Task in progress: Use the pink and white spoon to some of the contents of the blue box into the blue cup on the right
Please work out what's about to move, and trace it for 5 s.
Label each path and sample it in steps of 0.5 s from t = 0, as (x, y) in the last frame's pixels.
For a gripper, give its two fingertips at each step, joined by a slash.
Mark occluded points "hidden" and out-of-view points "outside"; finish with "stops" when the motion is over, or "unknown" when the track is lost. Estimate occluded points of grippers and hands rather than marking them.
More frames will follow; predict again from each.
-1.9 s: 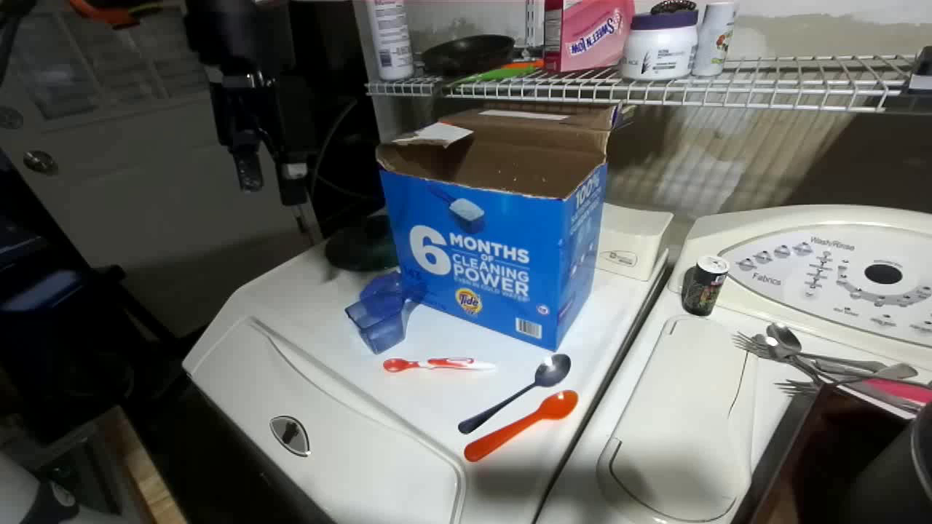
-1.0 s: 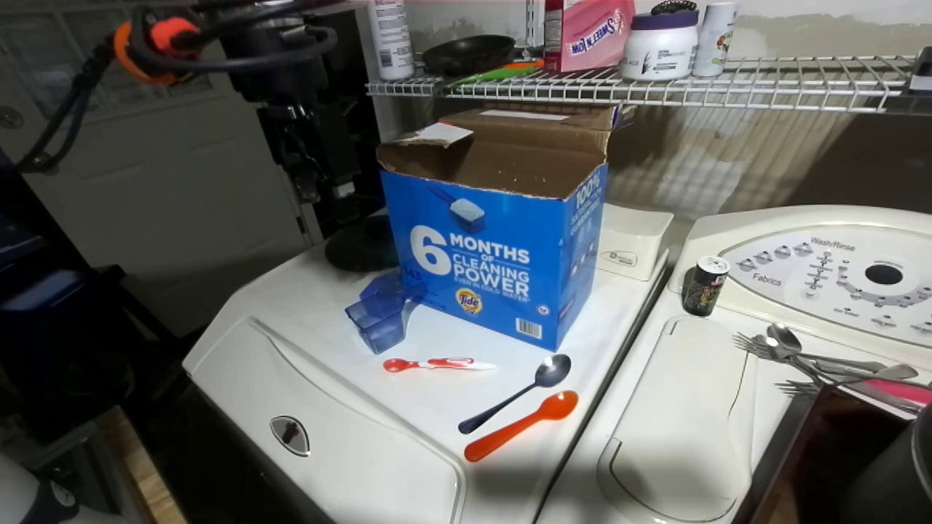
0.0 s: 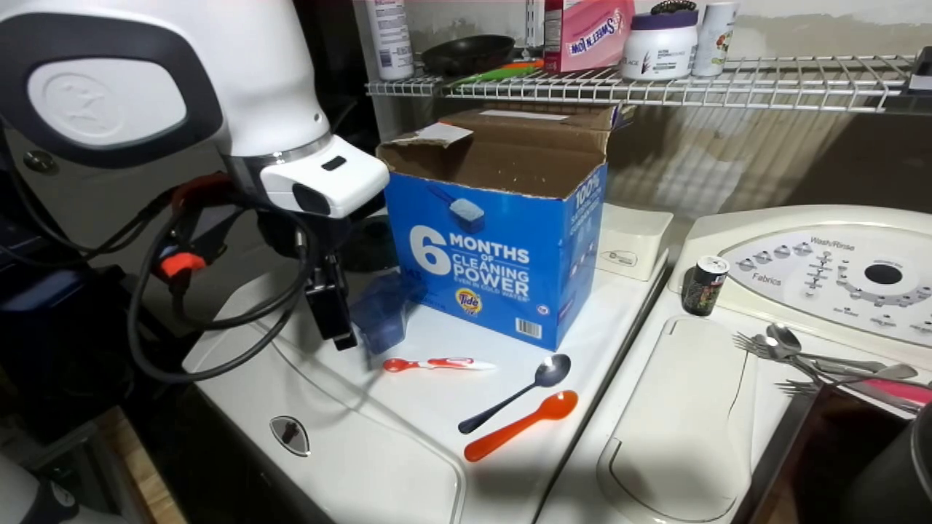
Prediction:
gripper: (348, 346)/(342, 297) (352, 352)/(345, 303) (398, 365)/(385, 321) (434, 375)/(420, 331) (455, 386)/(442, 340) (462, 389)/(454, 340) (472, 386)/(466, 345) (478, 388)/(471, 346) (478, 382)/(474, 358) (478, 375)/(476, 365) (495, 370)/(492, 360)

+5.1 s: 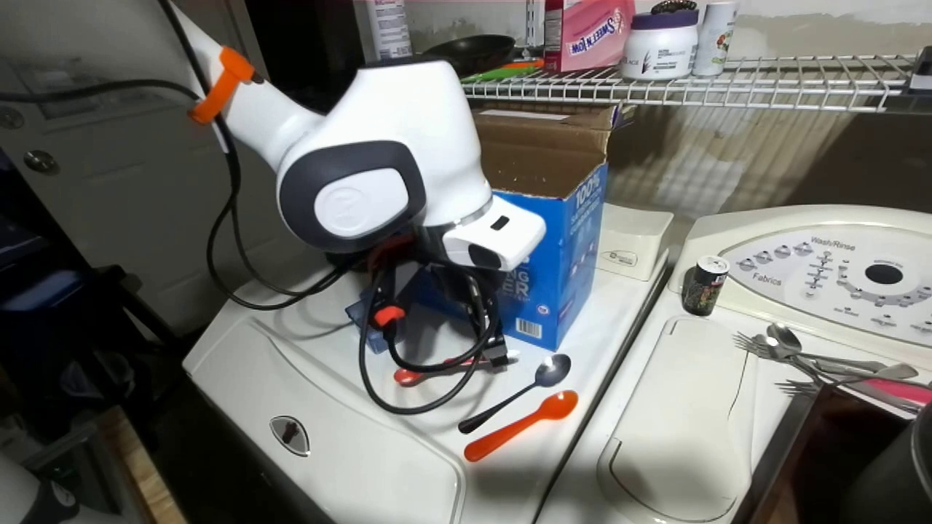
pink and white spoon: (454, 365) (471, 298) (478, 209) (481, 145) (484, 135) (527, 91) (542, 90) (546, 118) (542, 137) (541, 159) (540, 175)
gripper: (499, 364)/(497, 355) (522, 287)/(516, 281) (522, 176)/(514, 175) (521, 104)/(513, 105) (525, 99)/(517, 100) (574, 51)/(566, 50) (581, 48)/(576, 45) (581, 89)/(577, 84) (576, 107)/(573, 103) (575, 128)/(572, 124) (571, 149)/(569, 145)

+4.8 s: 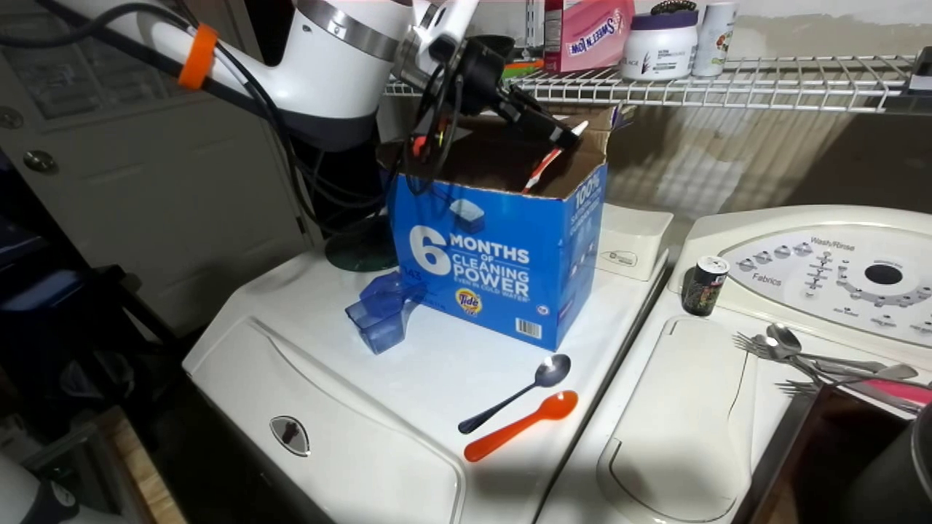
pink and white spoon: (540, 170) (540, 183) (542, 196) (543, 208) (540, 217) (534, 223) (530, 224) (528, 226) (523, 229) (513, 234) (504, 236)
gripper: (572, 143)/(569, 139) (572, 156)/(569, 152) (575, 174)/(572, 169) (575, 185)/(572, 181) (572, 192)/(569, 188) (569, 199)/(567, 195) (567, 202)/(564, 199) (568, 199)/(565, 196) (568, 214)/(566, 211) (560, 231)/(559, 227) (556, 245)/(555, 241)

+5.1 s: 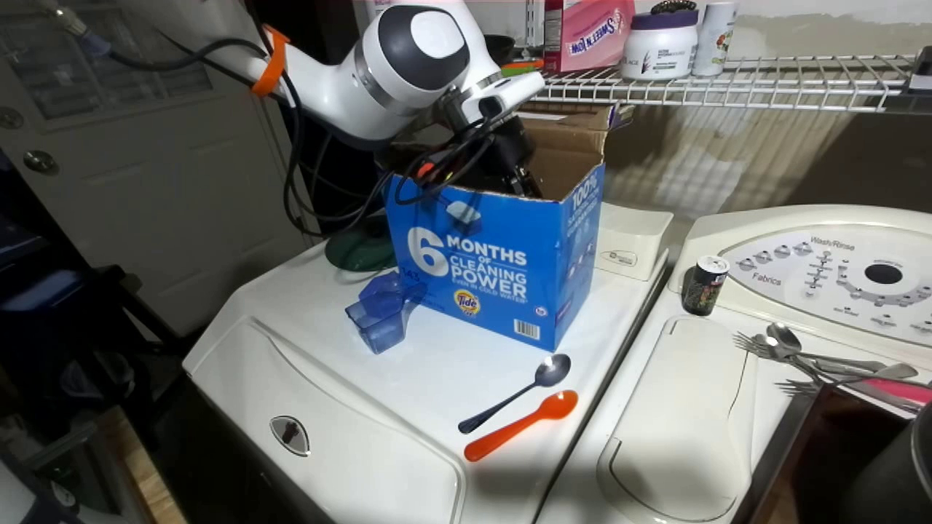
pink and white spoon: (502, 236) (499, 235) (497, 234) (495, 237) (492, 238) (486, 241) (480, 245) (475, 247) (479, 244) (490, 230) (505, 205)
gripper: (554, 248)/(554, 244) (552, 254)/(552, 250) (550, 256)/(549, 252) (545, 261)/(544, 258) (541, 265)/(541, 262) (531, 268)/(531, 264) (520, 273)/(521, 268) (511, 275)/(513, 271) (511, 275)/(513, 271) (533, 263)/(535, 258) (556, 233)/(557, 228)

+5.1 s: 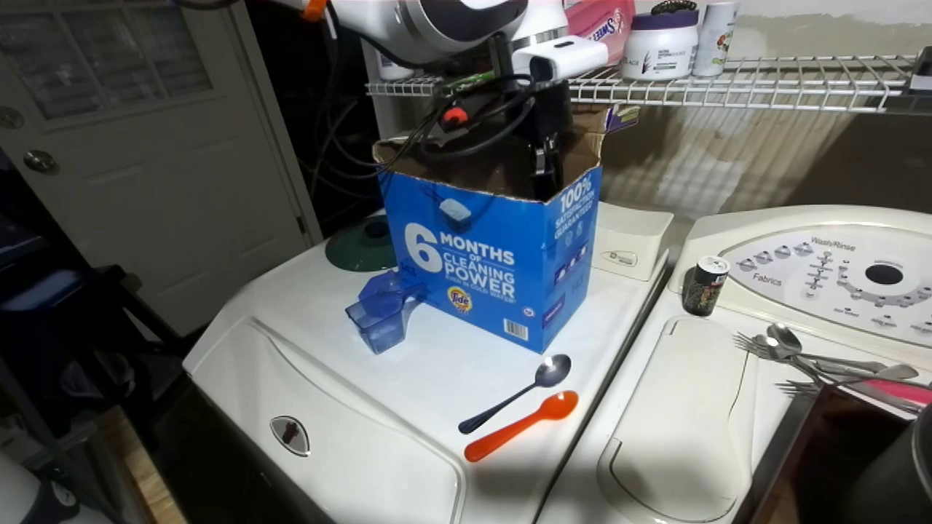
pink and white spoon: (507, 201) (522, 175) (536, 138) (534, 99) (502, 103) (455, 140) (415, 179) (404, 212) (400, 234) (401, 246) (402, 259)
gripper: (557, 228)/(558, 223) (565, 188)/(566, 183) (581, 146)/(582, 141) (585, 98)/(585, 94) (548, 100)/(549, 97) (502, 134)/(505, 130) (455, 181)/(460, 175) (441, 216)/(448, 209) (427, 245)/(434, 237) (424, 259)/(431, 251) (429, 263)/(436, 256)

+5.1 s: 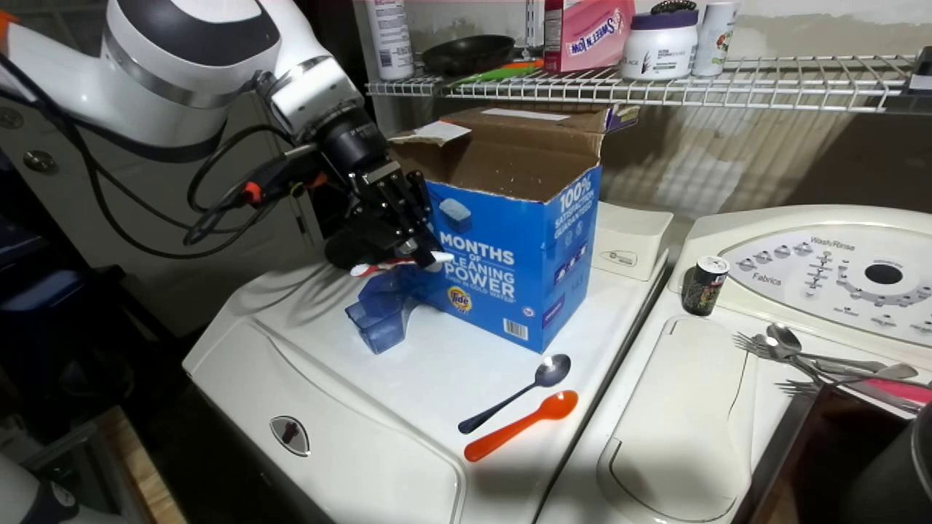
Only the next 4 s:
pink and white spoon: (402, 262) (408, 263) (411, 263) (411, 263) (412, 261) (412, 255) (408, 250) (405, 243) (402, 237)
gripper: (432, 262)/(439, 255) (435, 261)/(441, 254) (438, 258)/(444, 251) (436, 254)/(442, 248) (436, 250)/(442, 244) (434, 240)/(439, 234) (428, 232)/(433, 227) (421, 223)/(426, 218) (415, 213)/(420, 209)

